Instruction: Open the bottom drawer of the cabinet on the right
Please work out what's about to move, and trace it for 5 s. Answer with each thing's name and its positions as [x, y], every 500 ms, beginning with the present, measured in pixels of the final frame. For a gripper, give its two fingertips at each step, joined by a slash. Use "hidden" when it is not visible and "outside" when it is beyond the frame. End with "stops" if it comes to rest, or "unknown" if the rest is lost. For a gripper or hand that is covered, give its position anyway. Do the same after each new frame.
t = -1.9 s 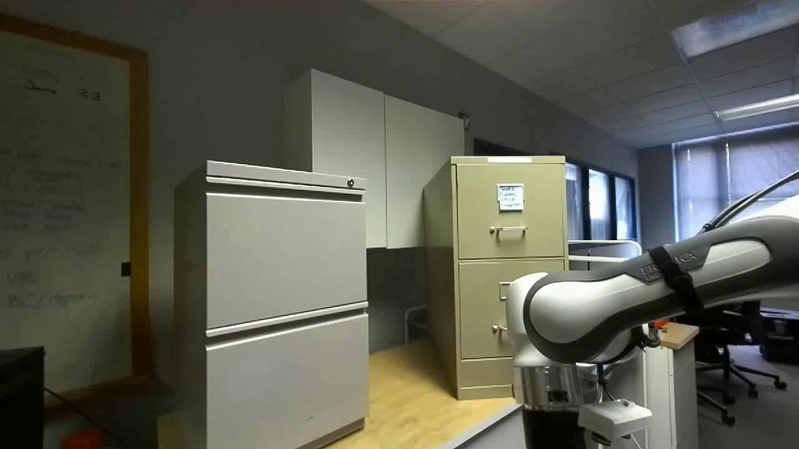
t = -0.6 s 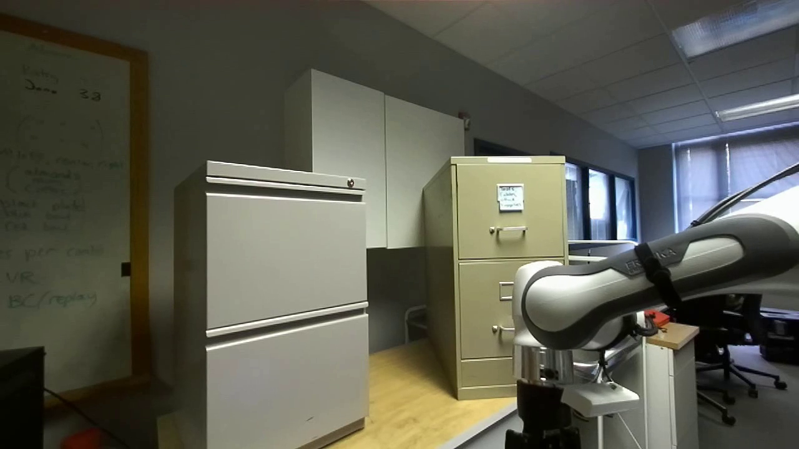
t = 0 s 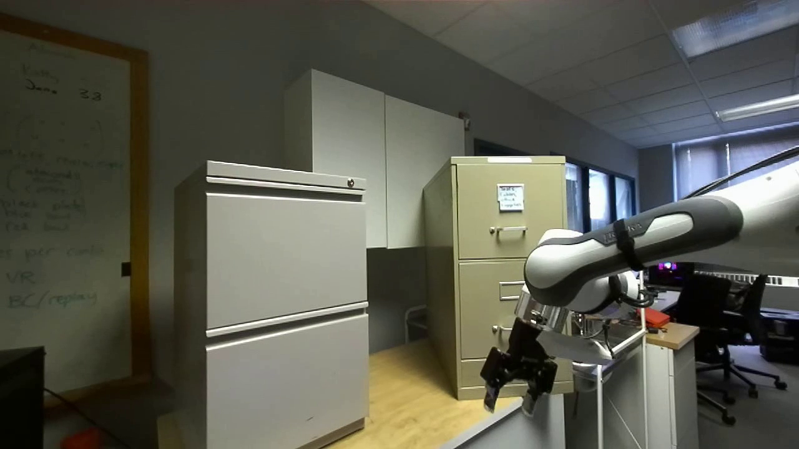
gripper: [526, 409]/[491, 405] [528, 366]/[496, 353] [530, 354]/[503, 334] [537, 346]/[514, 322] [544, 341]/[525, 315] [538, 344]/[521, 319] [537, 347]/[519, 322] [527, 358]/[508, 335] [519, 345]/[509, 334] [511, 337]/[507, 333] [508, 335]/[506, 333]

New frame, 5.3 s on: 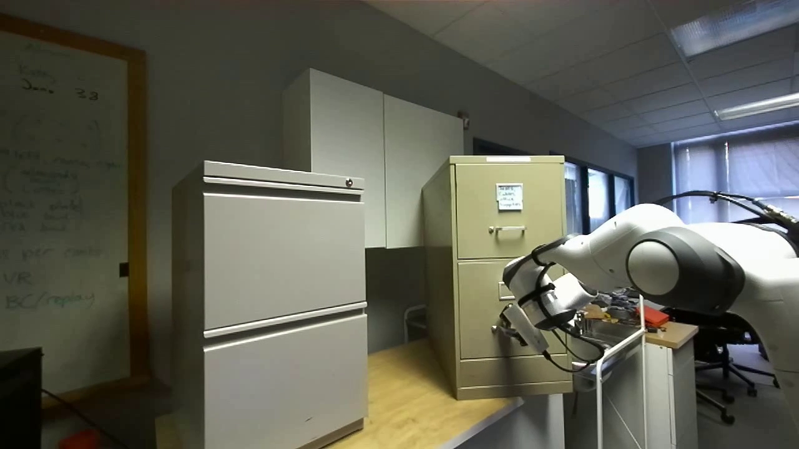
olive filing cabinet drawer: [513, 309] [513, 309] [513, 309] [513, 310] [514, 311] [516, 312] [522, 317] [530, 324] [543, 333] [554, 342] [558, 345]
gripper: [507, 335]/[505, 332] [506, 333]/[504, 331] [505, 333]/[504, 330] [505, 333]/[504, 330] [504, 333]/[504, 330] [507, 335]/[506, 332] [517, 344]/[516, 341] [530, 356]/[528, 353] [545, 372]/[542, 369] [564, 390]/[556, 382] [589, 404]/[558, 384]

